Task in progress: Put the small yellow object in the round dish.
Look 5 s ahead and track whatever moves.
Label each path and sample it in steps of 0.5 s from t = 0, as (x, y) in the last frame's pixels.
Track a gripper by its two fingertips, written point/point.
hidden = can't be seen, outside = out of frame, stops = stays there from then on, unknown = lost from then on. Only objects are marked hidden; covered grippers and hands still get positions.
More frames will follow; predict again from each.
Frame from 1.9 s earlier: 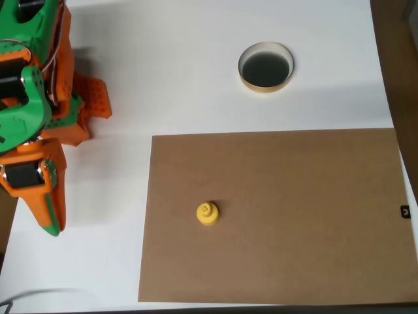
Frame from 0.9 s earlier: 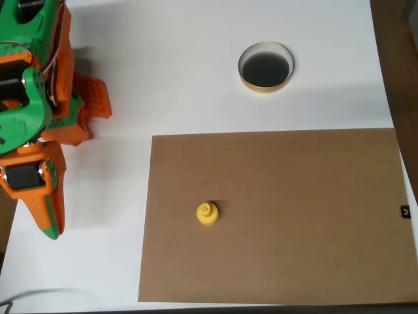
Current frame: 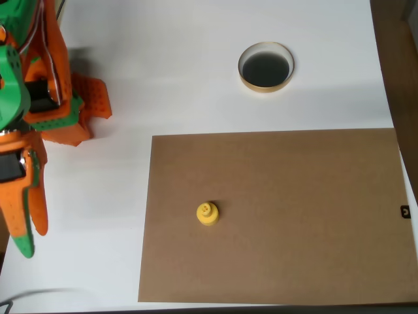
small yellow peg: (208, 213) (208, 213) (208, 213) (208, 213) (208, 213) (208, 213) (208, 213) (211, 201) (221, 171) (233, 132) (250, 59)
gripper: (42, 239)/(31, 256) (80, 235)/(83, 257) (115, 236)/(131, 265) (150, 221)/(182, 252) (173, 214)/(206, 241) (193, 206)/(226, 230) (193, 204)/(223, 227) (198, 209)/(209, 217) (205, 196)/(216, 202) (224, 134)/(237, 133) (242, 65)/(254, 60)

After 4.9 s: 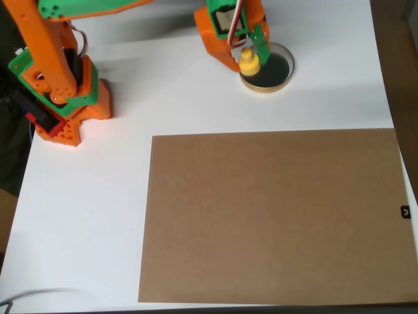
small yellow peg: (249, 62) (256, 46) (265, 60) (278, 66) stops
gripper: (241, 70)/(254, 66) (250, 50)/(261, 45) (258, 65)/(272, 60) (255, 70)/(282, 60) (246, 116)/(283, 106) (195, 208)/(233, 218) (132, 249)/(152, 275) (90, 249)/(91, 280) (79, 227)/(72, 247) (79, 224)/(78, 224) (74, 231)/(74, 231)

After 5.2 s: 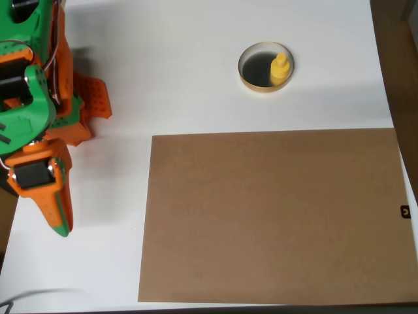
gripper: (68, 233)/(68, 233) (63, 235)/(62, 236) stops

